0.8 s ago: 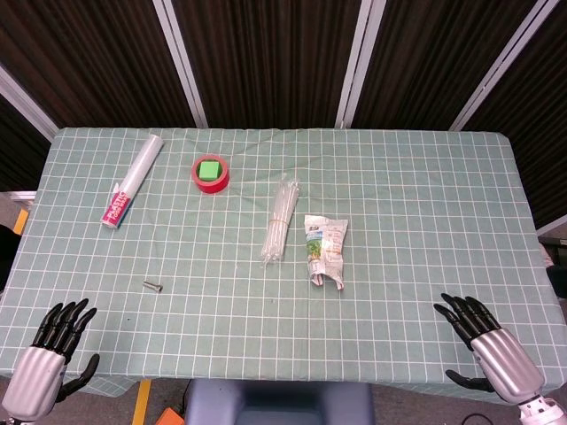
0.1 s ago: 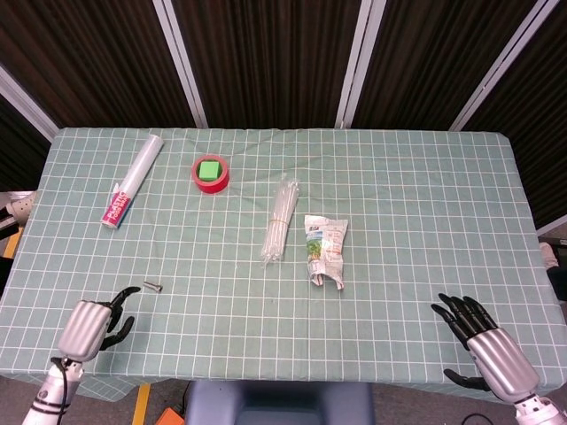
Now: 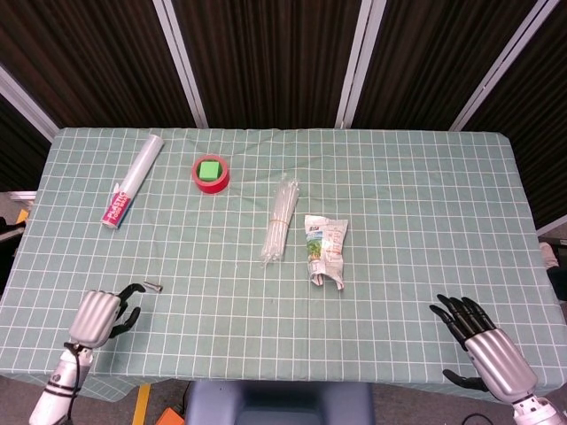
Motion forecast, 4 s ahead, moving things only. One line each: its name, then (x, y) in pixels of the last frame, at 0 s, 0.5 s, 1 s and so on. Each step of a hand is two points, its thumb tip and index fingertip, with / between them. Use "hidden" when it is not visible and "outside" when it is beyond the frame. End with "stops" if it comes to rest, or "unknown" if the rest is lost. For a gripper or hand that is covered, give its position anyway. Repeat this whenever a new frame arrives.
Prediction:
silver metal bolt: (153, 286) (153, 286) (155, 283) (156, 282) (158, 281) (164, 281) (170, 284) stops
left robot hand: (138, 308)/(144, 290) (148, 285)/(151, 273) (149, 289)/(152, 278) (149, 286)/(151, 278) (150, 284)/(152, 277) (158, 284)/(160, 276) (167, 287)/(168, 279) (166, 293)/(170, 277) (159, 311)/(167, 276)

